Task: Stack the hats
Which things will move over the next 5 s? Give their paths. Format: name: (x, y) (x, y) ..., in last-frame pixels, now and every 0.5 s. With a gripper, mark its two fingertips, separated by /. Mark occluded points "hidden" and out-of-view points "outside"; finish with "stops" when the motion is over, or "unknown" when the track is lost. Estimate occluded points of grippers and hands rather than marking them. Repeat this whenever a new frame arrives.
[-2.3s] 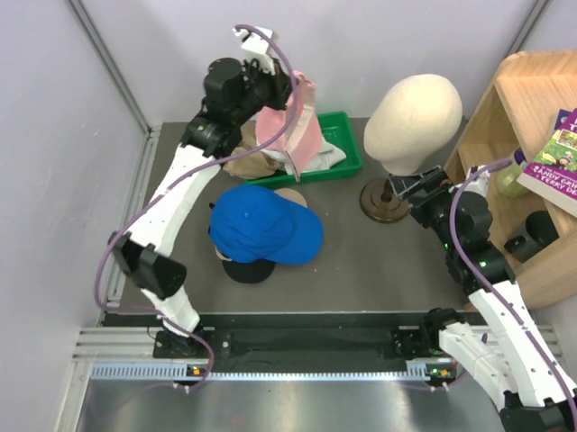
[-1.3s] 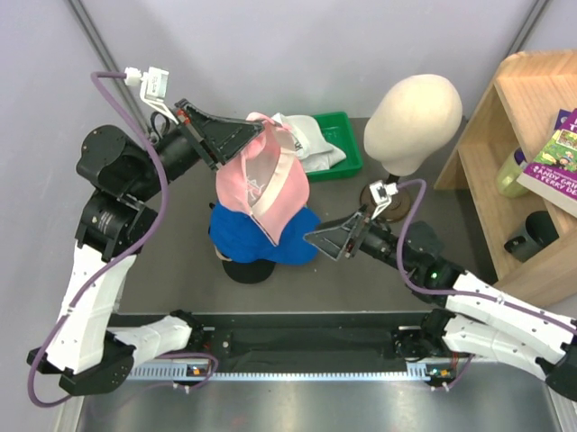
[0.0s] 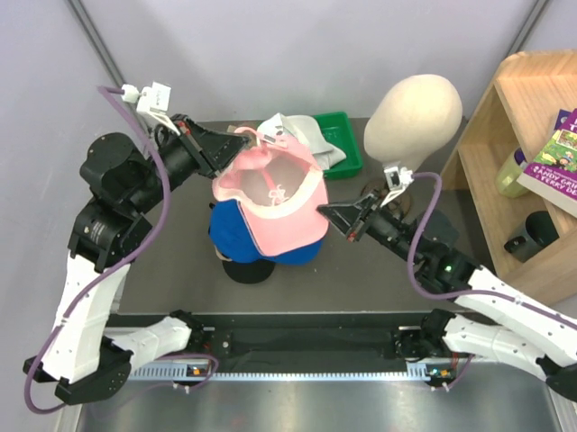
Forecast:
pink cap: (273, 191) (297, 154) (290, 168) (288, 176) (282, 178) (277, 180) (282, 181) (284, 193) (267, 212) (253, 222) (247, 225)
blue cap: (264, 226) (264, 226) (264, 226) (264, 226) (259, 229) (252, 234) (249, 237) stops
black cap: (249, 241) (249, 241) (249, 241) (249, 241) (244, 242) (237, 244) (233, 245) (232, 245) (231, 245) stops
beige cap: (260, 223) (260, 223) (260, 223) (260, 223) (256, 225) (250, 227) (248, 229) stops
robot's left gripper: (246, 136)/(246, 136) (200, 133)/(233, 125) (238, 154)/(259, 136) (266, 170)/(284, 148) (268, 164)/(280, 152) (265, 164)/(265, 164) (283, 161)/(283, 161) (263, 184)/(263, 184) (232, 208)/(232, 208) (218, 219)/(218, 219) (209, 219)/(209, 219)
robot's right gripper: (319, 205)/(319, 205) (343, 159)/(343, 159) (327, 175)/(327, 175) (312, 184)/(312, 184) (303, 190)/(303, 190) (295, 198)/(295, 198) (317, 197)/(317, 197) (307, 216)/(307, 216) (288, 240)/(298, 233) (282, 280)/(310, 258) (293, 279)/(306, 281)

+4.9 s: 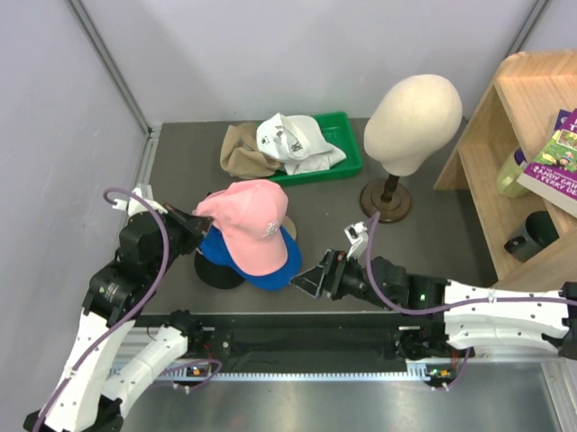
pink cap: (247, 225) (244, 226) (243, 227) (243, 225) (239, 220) (240, 214) (251, 200) (239, 187) (244, 211) (248, 220) (250, 228)
robot's left gripper: (210, 219)/(210, 219) (206, 222)/(206, 222) (207, 223)/(207, 223) (207, 221)/(207, 221) (202, 220)/(202, 220) (202, 222)/(202, 222) (195, 226)/(205, 218) (134, 206)/(168, 186) (146, 200)/(182, 184) (174, 209)/(208, 196) (172, 232)/(201, 215)
robot's right gripper: (292, 278)/(307, 277) (283, 267)/(287, 276) (274, 259)/(276, 268) (269, 261)/(271, 271) (268, 256)/(269, 262) (271, 240)/(273, 245) (276, 231)/(276, 231) (257, 215)/(257, 215) (273, 243)/(273, 243) (272, 250)/(272, 250) (278, 260)/(278, 260)

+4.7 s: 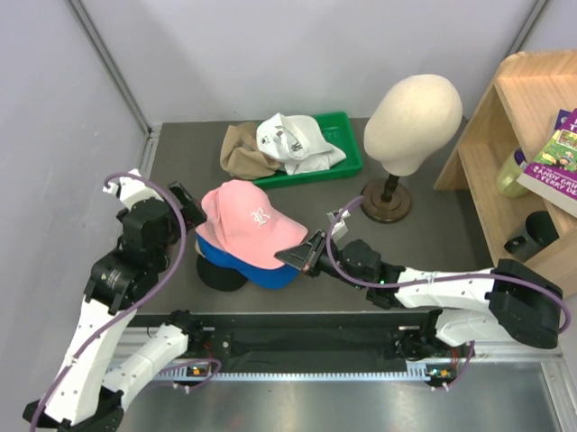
pink cap: (250, 224) (251, 231) (254, 236) stops
white NY cap: (292, 138) (292, 138) (292, 138) (292, 138) (292, 138) (292, 138) (292, 138) (292, 138) (287, 143) (277, 125) (267, 144)
blue cap: (247, 241) (250, 241) (254, 239) stops
black cap: (229, 247) (233, 249) (237, 248) (241, 247) stops
robot's left gripper: (165, 218)/(198, 201) (176, 236)/(200, 221) (182, 251)/(202, 236) (189, 254)/(208, 240) (182, 254)/(209, 236) (170, 194)/(204, 178) (255, 135)/(285, 130) (279, 143)/(282, 142) (275, 120)/(275, 120) (267, 83)/(267, 83) (263, 74)/(263, 74)
robot's right gripper: (277, 255)/(277, 255) (280, 263)/(280, 263) (286, 268)/(286, 268) (298, 273)/(305, 276) (311, 259)/(326, 265) (338, 222)/(358, 233) (357, 194)/(377, 210) (351, 183)/(372, 198) (346, 179)/(365, 191) (349, 192)/(364, 200) (319, 202)/(329, 205)

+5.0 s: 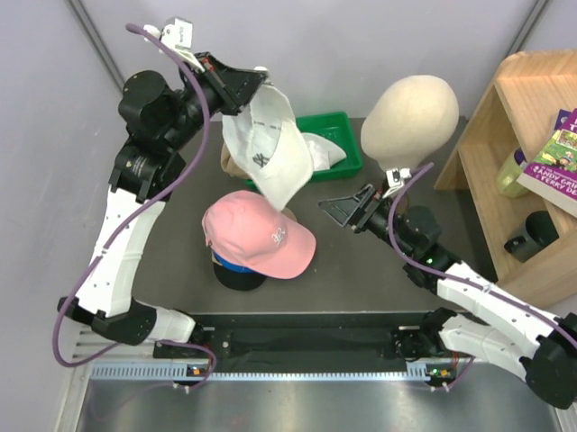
white NY cap: (267, 144) (266, 152) (269, 153) (274, 154) (282, 163) (287, 172) (279, 178) (275, 181) (281, 177) (290, 158) (283, 136)
robot's left gripper: (263, 73)/(263, 73) (267, 78)/(267, 78) (268, 77)/(268, 77) (265, 82)/(265, 82) (233, 110)/(255, 101) (240, 138)/(260, 122) (269, 166)/(286, 147) (278, 169)/(296, 151) (289, 165)/(291, 163) (289, 152)/(289, 151) (277, 137)/(277, 137)
robot's right gripper: (319, 202)/(329, 205) (305, 199)/(309, 198) (314, 195)/(310, 191) (307, 192)/(307, 192) (338, 166)/(338, 166) (321, 183)/(321, 183) (310, 183)/(310, 183) (301, 187)/(301, 187) (295, 192)/(295, 192) (289, 196)/(316, 188) (301, 183)/(312, 193)

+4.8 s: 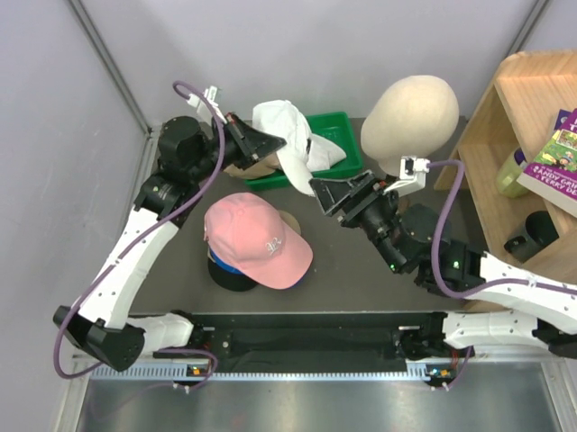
white NY cap: (286, 141) (279, 129) (279, 131) (278, 131) (294, 134) (299, 144) (219, 184) (227, 215) (242, 220) (250, 225) (254, 232)
robot's left gripper: (283, 141)/(283, 141) (273, 133)/(273, 133) (271, 139)/(271, 139) (270, 149)/(270, 149) (253, 162)/(270, 160) (152, 173)/(187, 156) (134, 169)/(171, 150) (136, 170)/(173, 151) (140, 171)/(176, 153) (149, 175)/(185, 157) (159, 179)/(194, 162)
robot's right gripper: (311, 180)/(329, 186) (301, 185)/(305, 198) (322, 169)/(317, 181) (326, 168)/(323, 172) (342, 168)/(342, 168) (326, 169)/(326, 169) (249, 196)/(249, 196) (269, 221)/(269, 221) (288, 230)/(288, 230) (295, 238)/(295, 238) (300, 248)/(300, 248)

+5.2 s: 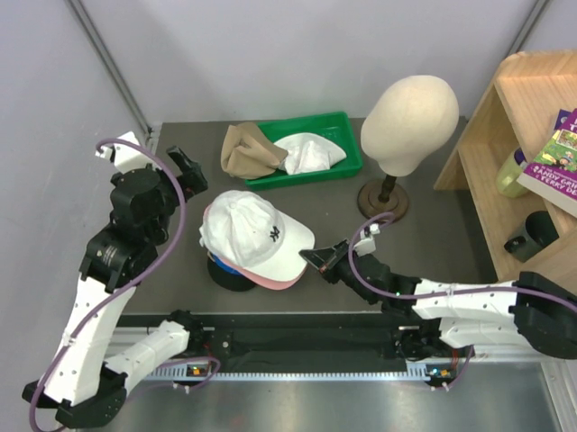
tan cap: (252, 152) (252, 152) (252, 152) (252, 152) (257, 150) (267, 142) (277, 134) (306, 204) (311, 250) stops
robot's left gripper: (162, 181)/(197, 164) (185, 189)/(219, 177) (193, 165)/(226, 155) (211, 149)/(237, 144) (233, 139)/(233, 139) (235, 108)/(235, 108) (251, 108)/(251, 108) (295, 184)/(295, 184) (308, 228)/(308, 228) (311, 238)/(311, 238) (289, 206)/(303, 243)
robot's right gripper: (303, 254)/(303, 254) (291, 251)/(291, 251) (312, 246)/(331, 256) (334, 214)/(352, 227) (338, 198)/(356, 212) (328, 177)/(348, 187) (330, 143)/(339, 156) (342, 160)/(342, 178) (339, 188)/(340, 210) (332, 216)/(339, 235) (350, 227)/(350, 227)

